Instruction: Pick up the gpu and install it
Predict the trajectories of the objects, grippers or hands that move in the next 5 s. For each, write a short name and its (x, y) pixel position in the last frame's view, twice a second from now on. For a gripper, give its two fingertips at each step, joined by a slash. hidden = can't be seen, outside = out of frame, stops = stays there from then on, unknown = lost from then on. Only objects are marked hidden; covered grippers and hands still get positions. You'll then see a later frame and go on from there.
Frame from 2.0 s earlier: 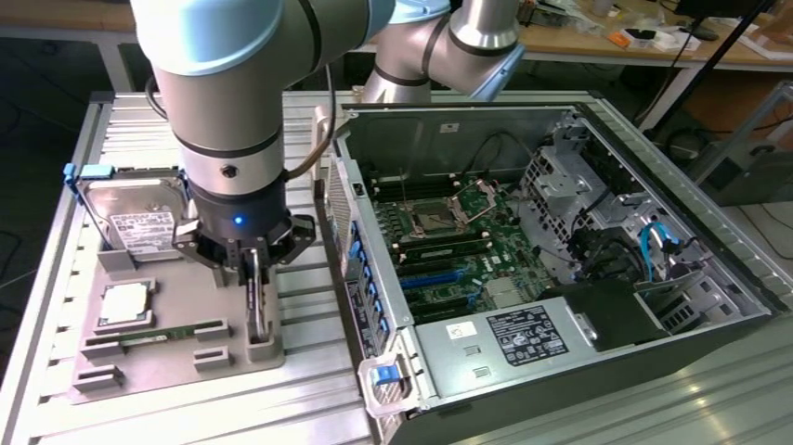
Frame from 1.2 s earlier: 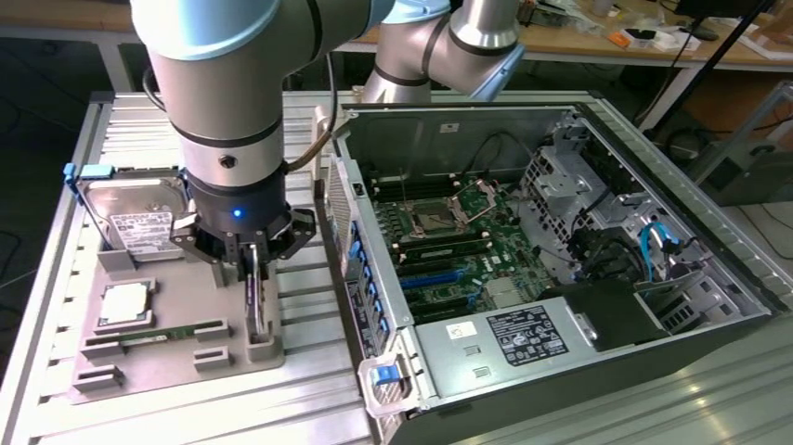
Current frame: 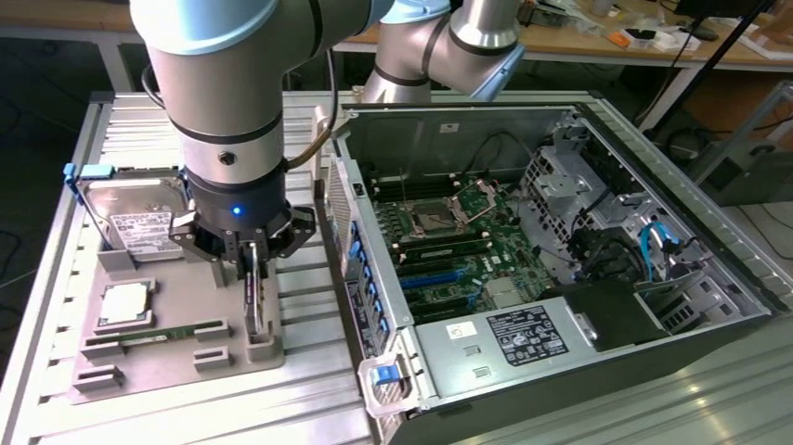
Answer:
graphics card: (255, 287) (255, 287) (255, 286) (255, 283) (254, 281) (254, 277) (253, 274) (253, 271) (252, 268) (252, 264) (251, 260)
gripper: (263, 269)/(246, 271) (262, 269)/(247, 271) (262, 269)/(246, 270) (262, 265)/(246, 267) (262, 263)/(245, 264) (261, 259)/(245, 260) (261, 256)/(244, 257) (261, 253)/(244, 254) (260, 250)/(243, 251) (260, 247)/(243, 248) (259, 243)/(242, 244)

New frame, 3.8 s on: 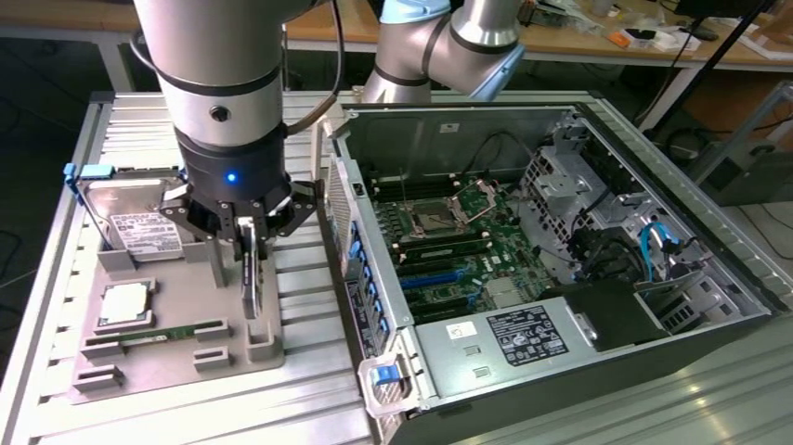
graphics card: (253, 269) (252, 266) (251, 262) (250, 258) (249, 254) (248, 248) (247, 243) (247, 240) (247, 235) (246, 229) (244, 224)
gripper: (260, 251)/(243, 252) (260, 248)/(243, 249) (260, 245)/(242, 246) (259, 241)/(242, 242) (259, 236)/(241, 237) (258, 231)/(240, 232) (257, 226)/(239, 227) (257, 222)/(238, 223) (256, 217)/(237, 217) (256, 212)/(236, 212) (255, 206)/(235, 207)

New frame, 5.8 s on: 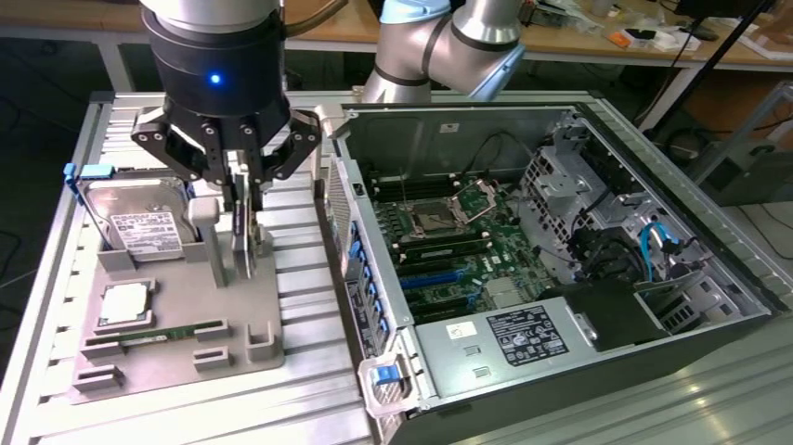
graphics card: (244, 219) (243, 215) (242, 207) (240, 194) (238, 180) (240, 178) (242, 176) (245, 174) (249, 174) (253, 174) (257, 173)
gripper: (255, 202)/(235, 203) (254, 198)/(234, 198) (253, 190)/(233, 190) (251, 171)/(230, 171) (250, 160)/(228, 161) (249, 155)/(227, 155) (251, 155)/(229, 155) (255, 155)/(233, 155) (261, 154)/(239, 154) (266, 154)/(244, 154) (270, 154)/(248, 154)

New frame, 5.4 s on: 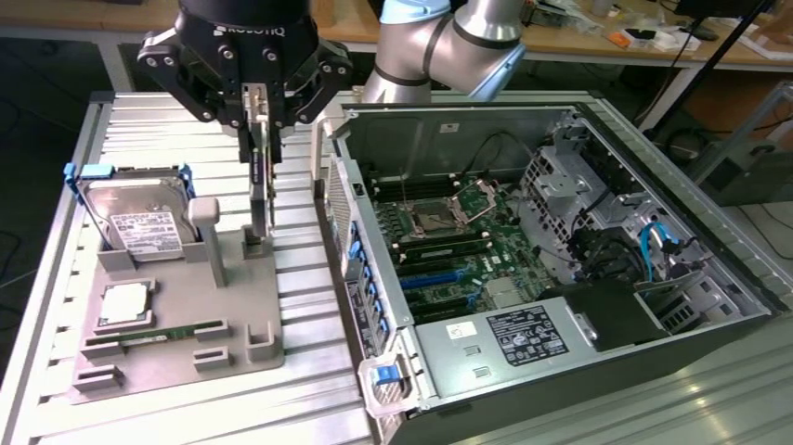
graphics card: (260, 173) (265, 172) (272, 171) (278, 170) (283, 169) (287, 169) (291, 169) (296, 168) (300, 168) (305, 168) (310, 167)
gripper: (273, 154)/(252, 154) (278, 153)/(256, 154) (282, 153)/(261, 153) (288, 153)/(267, 153) (292, 153)/(271, 153) (296, 152)/(275, 153) (301, 152)/(280, 152) (304, 152)/(284, 152) (308, 152)/(287, 152) (312, 152)/(291, 152) (317, 151)/(296, 151)

